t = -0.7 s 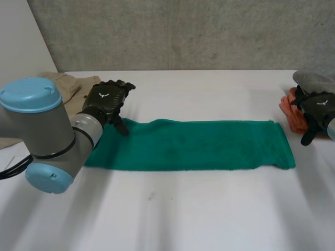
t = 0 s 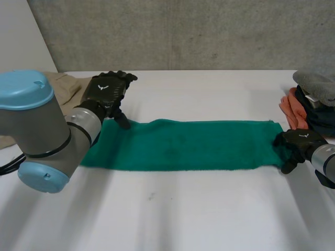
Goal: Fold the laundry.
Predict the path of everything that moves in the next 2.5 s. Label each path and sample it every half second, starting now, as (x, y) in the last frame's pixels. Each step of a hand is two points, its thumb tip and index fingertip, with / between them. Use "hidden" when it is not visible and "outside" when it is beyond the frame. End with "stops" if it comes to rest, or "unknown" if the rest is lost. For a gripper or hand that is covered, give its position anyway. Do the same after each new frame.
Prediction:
green towel: (187, 145) (181, 148) (174, 151) (172, 153) (166, 156) (158, 157)
left robot hand: (128, 127)/(136, 78) (127, 126)/(135, 77) (125, 125)/(133, 75) (128, 127)/(136, 77) (118, 129)/(124, 80) (138, 135)/(145, 88)
right robot hand: (284, 172)/(274, 144) (254, 167)/(240, 135) (224, 163)/(205, 126) (210, 160)/(191, 126) (170, 163)/(160, 146) (166, 159)/(155, 129)

